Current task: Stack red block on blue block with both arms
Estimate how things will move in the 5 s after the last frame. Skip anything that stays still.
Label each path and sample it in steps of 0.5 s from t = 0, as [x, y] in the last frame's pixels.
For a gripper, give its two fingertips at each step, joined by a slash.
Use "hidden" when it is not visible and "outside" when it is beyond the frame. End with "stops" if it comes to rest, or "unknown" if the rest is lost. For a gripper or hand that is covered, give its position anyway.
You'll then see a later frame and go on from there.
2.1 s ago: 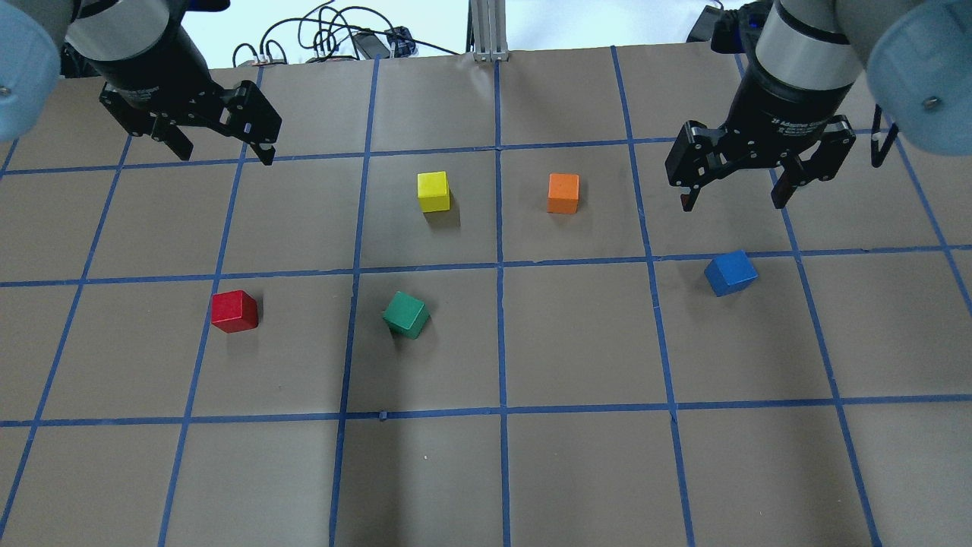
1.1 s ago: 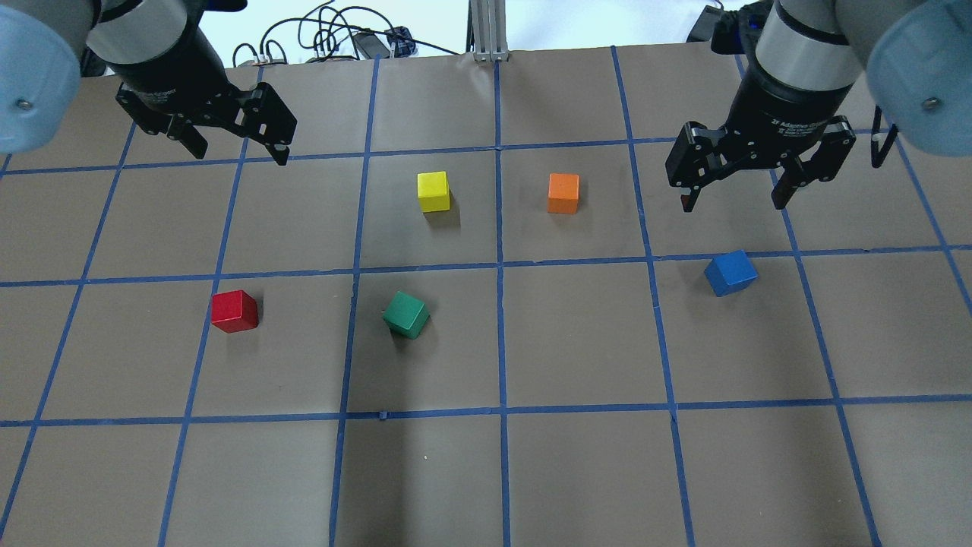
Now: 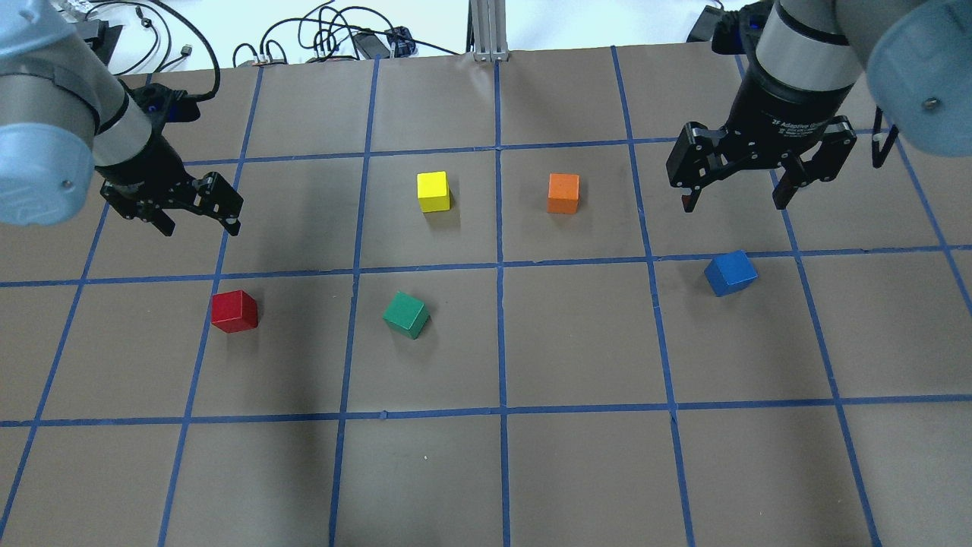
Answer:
red block: [234, 311] [234, 311] [234, 311] [255, 284] [276, 257] [351, 253] [444, 257] [495, 263] [501, 273] stops
robot's left gripper: [174, 229]/[235, 228] [197, 284]/[251, 281] [211, 305]/[262, 302] [222, 310]/[253, 309] [242, 271]/[273, 273] [363, 223]/[394, 227] [456, 238]/[487, 242] [484, 270]/[514, 272] [468, 261]/[521, 260] [353, 200]/[414, 200] [260, 193]/[331, 194]
robot's right gripper: [689, 205]/[773, 203] [690, 206]/[774, 203] [690, 206]/[774, 204] [690, 206]/[774, 204] [690, 206]/[774, 204] [690, 206]/[774, 204] [691, 206]/[775, 204] [691, 207]/[775, 204] [692, 207]/[775, 204] [690, 202]/[773, 201] [674, 202]/[751, 202]

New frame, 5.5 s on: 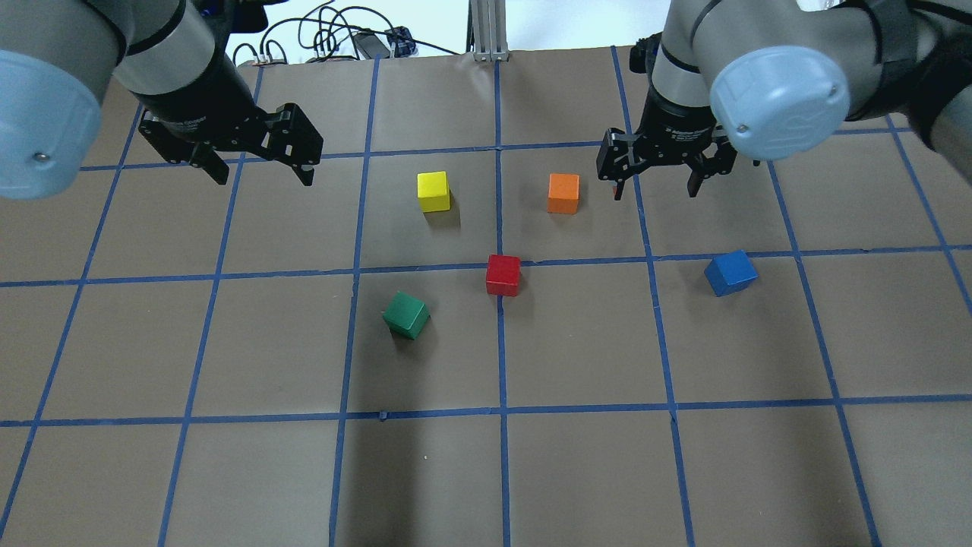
red block: [503, 275] [503, 275] [503, 275] [503, 275] [503, 275] [502, 275] [504, 272] [518, 256] [543, 230] [680, 216] [742, 238]
robot's left gripper: [230, 177]/[307, 177] [216, 157]/[296, 158] [220, 166]/[300, 168] [224, 175]/[303, 178] stops
robot's right gripper: [619, 194]/[687, 192] [545, 203]/[607, 201] [496, 226]/[553, 224] [483, 254]/[538, 256] [487, 274]/[540, 276] [468, 277]/[521, 283] [482, 279]/[517, 282] [494, 262]/[526, 265] [545, 226]/[580, 229] [663, 219]/[700, 218] [730, 247]/[763, 241]

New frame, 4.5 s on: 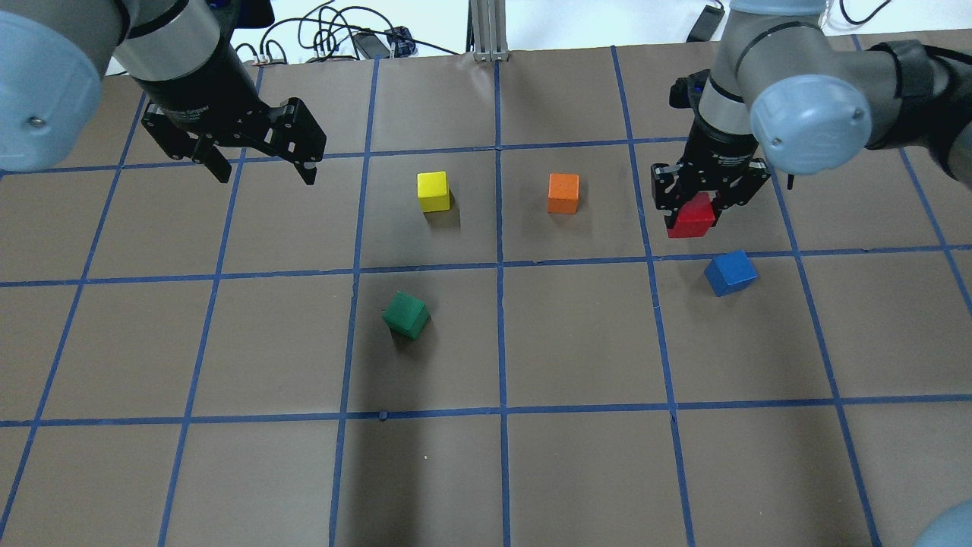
red block: [691, 216] [746, 240] [753, 248] [752, 251] stops
robot's right gripper: [669, 222]/[706, 220] [733, 249]/[766, 243] [741, 258]/[773, 250] [737, 261]/[769, 253] [734, 261]/[766, 254] [734, 265]/[765, 258] [729, 265]/[773, 255] [730, 249]/[785, 237] [749, 201]/[814, 192] [685, 188]/[761, 181] [665, 187]/[744, 182]

